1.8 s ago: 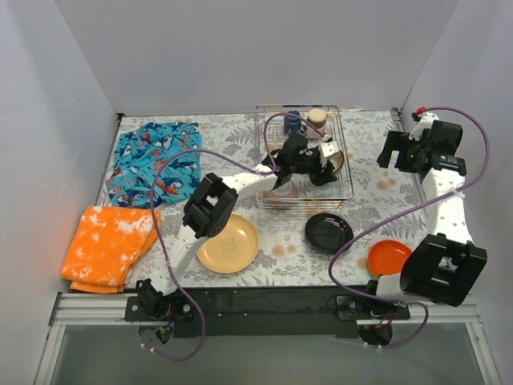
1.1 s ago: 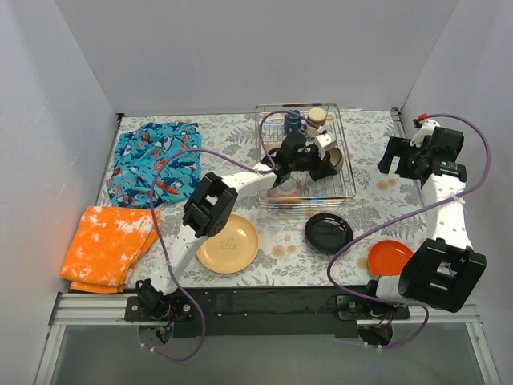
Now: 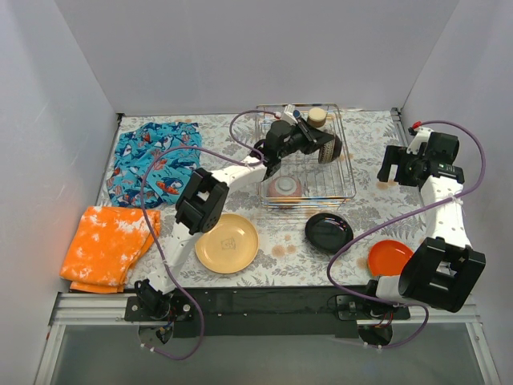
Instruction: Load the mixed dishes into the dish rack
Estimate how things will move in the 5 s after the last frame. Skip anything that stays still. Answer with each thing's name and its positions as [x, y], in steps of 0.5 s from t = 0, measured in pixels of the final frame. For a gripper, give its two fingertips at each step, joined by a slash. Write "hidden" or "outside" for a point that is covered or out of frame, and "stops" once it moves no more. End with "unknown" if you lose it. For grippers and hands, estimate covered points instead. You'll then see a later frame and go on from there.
dark patterned bowl: [329, 148] [327, 162] [318, 165] [308, 165] [297, 167] [293, 169] [293, 169] [295, 166] stops
wire dish rack: [305, 156] [304, 156] [297, 156] [295, 156] [295, 156] [295, 156] [295, 156] [298, 154] stops
pink bowl: [285, 189] [284, 189] [277, 190] [274, 191] [272, 191] [271, 192] [271, 192] [275, 189] stops
robot's left gripper: [333, 138]/[334, 137] [332, 151]/[333, 149] [321, 153]/[322, 151] [293, 156]/[301, 144] [272, 129]/[290, 123] [239, 150]/[260, 156] [207, 142]/[231, 148] [210, 145]/[233, 151] [213, 147]/[236, 152] [219, 147]/[241, 153] [225, 155]/[244, 163]
robot's right gripper: [380, 175]/[407, 179] [379, 178]/[406, 181] [377, 180]/[404, 183] [368, 178]/[393, 181] [352, 159]/[375, 161] [332, 157]/[350, 158] [334, 157]/[343, 157] [340, 149]/[341, 149] [336, 141]/[350, 141] [348, 191]/[359, 188] [342, 217]/[350, 215]

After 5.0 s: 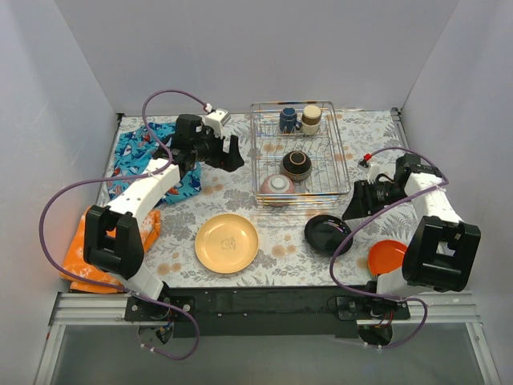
black plate: [329, 235] [328, 236] [328, 236] [327, 235] [325, 232] [322, 224] [299, 217] [261, 236] [246, 242] [236, 244] [230, 244]
robot's left gripper: [225, 155]/[245, 163] [235, 160]/[253, 169] [231, 162]/[250, 171] [230, 163]/[250, 171] [230, 158]/[250, 167] [238, 167]/[256, 173] [219, 167]/[239, 169] [197, 172]/[219, 174] [206, 195]/[220, 195] [217, 221]/[218, 220] [209, 228]/[210, 228]
robot's right gripper: [342, 217]/[350, 215] [328, 251]/[327, 232] [323, 260]/[320, 244] [324, 255]/[323, 250] [327, 249]/[327, 248] [333, 239]/[333, 238] [305, 238]/[305, 237] [276, 247]/[275, 247] [277, 255]/[267, 247] [264, 236]/[265, 224] [262, 233]/[269, 228]

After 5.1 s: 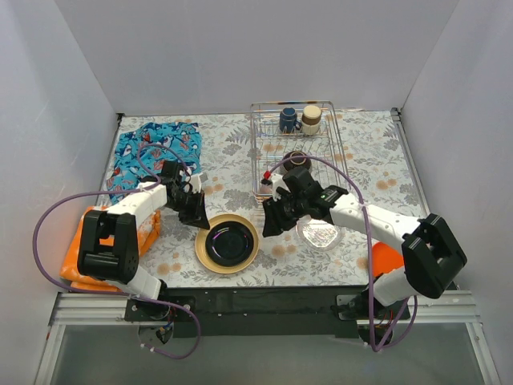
black plate: [229, 244] [234, 244] [240, 246] [245, 247] [262, 221] [286, 177] [311, 134] [323, 116] [326, 115] [329, 114] [331, 119]
robot's left gripper: [209, 228]/[210, 228] [216, 239]/[217, 239] [225, 243]/[226, 243] [226, 241]/[227, 241] [224, 236]/[225, 236] [205, 185]/[206, 185] [189, 149]/[190, 149] [192, 164]/[194, 164] stops
robot's right gripper: [262, 234]/[269, 230] [257, 227]/[265, 225] [258, 230]/[267, 228] [264, 239]/[269, 238] [263, 239]/[263, 239] [261, 166]/[261, 166] [322, 120]/[322, 120] [361, 114]/[361, 114] [357, 108]/[357, 108] [347, 112]/[347, 112] [346, 118]/[346, 118]

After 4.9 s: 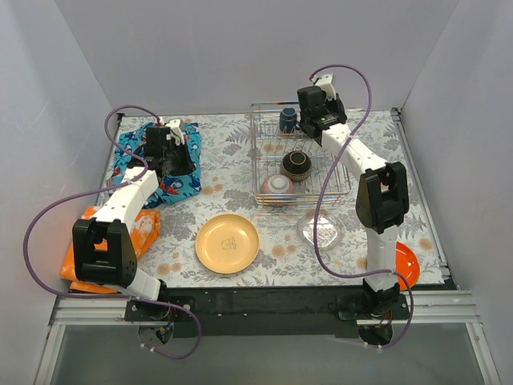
black plate: [330, 117] [332, 127] [331, 131] stops
robot's left gripper: [194, 168]/[195, 167] [198, 168]/[199, 168] [229, 174]/[232, 175] [286, 217]/[287, 218] [304, 235]/[304, 237] [307, 236]/[307, 237] [314, 235]/[314, 236] [325, 231]/[325, 232] [326, 231]/[326, 232] [325, 230]/[325, 232] [323, 216]/[325, 222]
robot's right gripper: [347, 117]/[347, 117] [339, 130]/[350, 128] [358, 149]/[389, 145] [344, 213]/[360, 212] [343, 223]/[354, 221] [337, 226]/[346, 223] [342, 226]/[350, 223] [346, 223]/[348, 223] [344, 223]/[346, 222] [343, 222]/[343, 222] [347, 214]/[347, 214]

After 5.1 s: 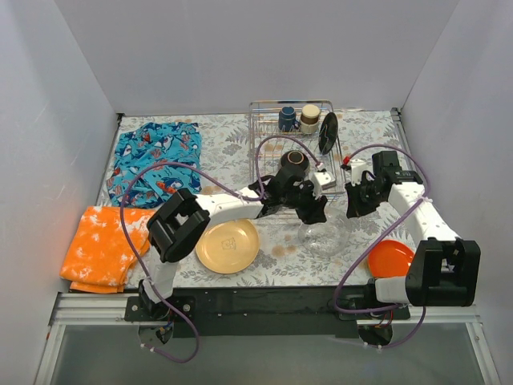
clear glass plate: [325, 231] [326, 230] [326, 231] [325, 233] [326, 235] [327, 204] [324, 153] [323, 130] [324, 114] [326, 107] [326, 108]
pink bowl: [274, 187] [273, 186] [273, 185] [273, 185] [273, 185] [273, 185] [274, 185] [275, 185] [283, 184] stops
robot's left gripper: [322, 212]/[326, 220] [309, 200]/[316, 211] [313, 207]/[319, 216] [319, 215]/[319, 216] [318, 216]/[319, 217] [299, 162]/[311, 177] [238, 159]/[239, 159] [247, 173]/[248, 173] [262, 185]/[263, 186] [250, 189]/[265, 194] [248, 192]/[264, 197]
robot's right gripper: [348, 215]/[348, 215] [350, 212]/[350, 212] [346, 211]/[346, 211] [344, 214]/[345, 213] [340, 221]/[341, 219] [347, 185]/[347, 185] [335, 130]/[335, 130] [336, 114]/[336, 114] [338, 109]/[338, 109] [348, 102]/[348, 102] [341, 108]/[341, 108]

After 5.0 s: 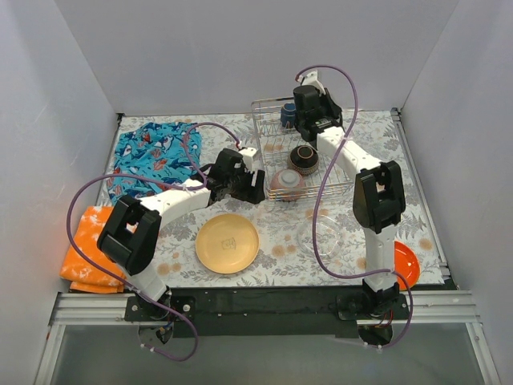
clear glass plate: [326, 108] [326, 108] [327, 114] [327, 127] stops
robot's left gripper: [248, 192]/[264, 197] [248, 192]/[265, 197] [247, 194]/[264, 200] [247, 194]/[264, 200] [235, 186]/[254, 191] [229, 180]/[249, 184] [229, 180]/[249, 185] [232, 179]/[251, 184] stops
robot's right gripper: [341, 109]/[341, 109] [343, 105]/[343, 105] [340, 109]/[342, 108] [321, 129]/[337, 120] [351, 158]/[367, 148] [339, 228]/[345, 221] [336, 235]/[342, 228] [337, 234]/[345, 227] [336, 233]/[343, 227] [329, 232]/[336, 227] [330, 226]/[332, 225]

